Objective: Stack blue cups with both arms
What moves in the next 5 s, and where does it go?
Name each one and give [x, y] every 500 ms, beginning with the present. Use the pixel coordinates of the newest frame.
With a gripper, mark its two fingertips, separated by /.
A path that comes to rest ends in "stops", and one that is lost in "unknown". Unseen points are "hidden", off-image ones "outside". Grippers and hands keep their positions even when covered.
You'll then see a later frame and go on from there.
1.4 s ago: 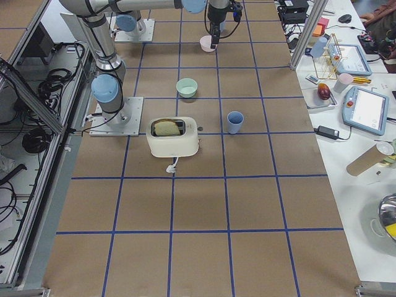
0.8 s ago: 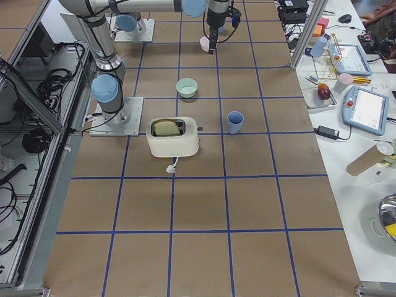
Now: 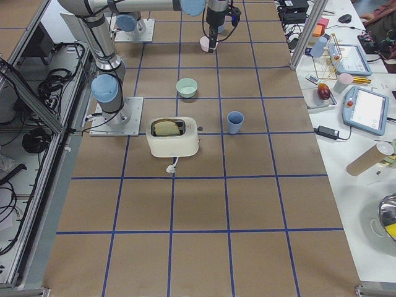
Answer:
blue cup: [235, 122] [235, 122] [235, 122] [235, 122] [235, 122] [235, 122] [235, 122] [235, 122] [235, 118] [237, 111] [239, 103]
blue cup: [220, 24] hidden hidden hidden hidden [228, 21] [237, 32] [246, 43] hidden hidden hidden
left gripper: [210, 53]/[212, 49] [219, 63]/[221, 59] [228, 73]/[229, 68] [235, 89]/[235, 84] [238, 111]/[238, 104] [242, 132]/[241, 124] [240, 133]/[239, 125] [237, 133]/[237, 125] [237, 128]/[237, 121] [239, 118]/[240, 113] [242, 108]/[242, 104]
right gripper: outside outside outside outside outside [230, 21]/[231, 18] [240, 31]/[240, 28] [250, 42]/[250, 38] [254, 48]/[254, 44] [255, 51]/[255, 47] [255, 54]/[255, 50]

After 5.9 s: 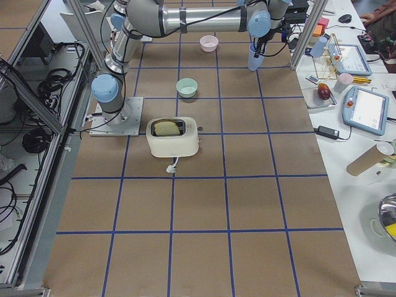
blue cup: [257, 53] [262, 45] [261, 45] [259, 45] [257, 46] [257, 50] stops
left gripper: [256, 57]/[257, 53] [260, 47]/[261, 44] [259, 47]/[260, 44] [258, 47]/[258, 44] [256, 47]/[257, 44] [256, 49]/[257, 46] [256, 51]/[257, 47] [256, 51]/[258, 46] [244, 53]/[246, 48] [233, 53]/[235, 48] [223, 54]/[224, 49]

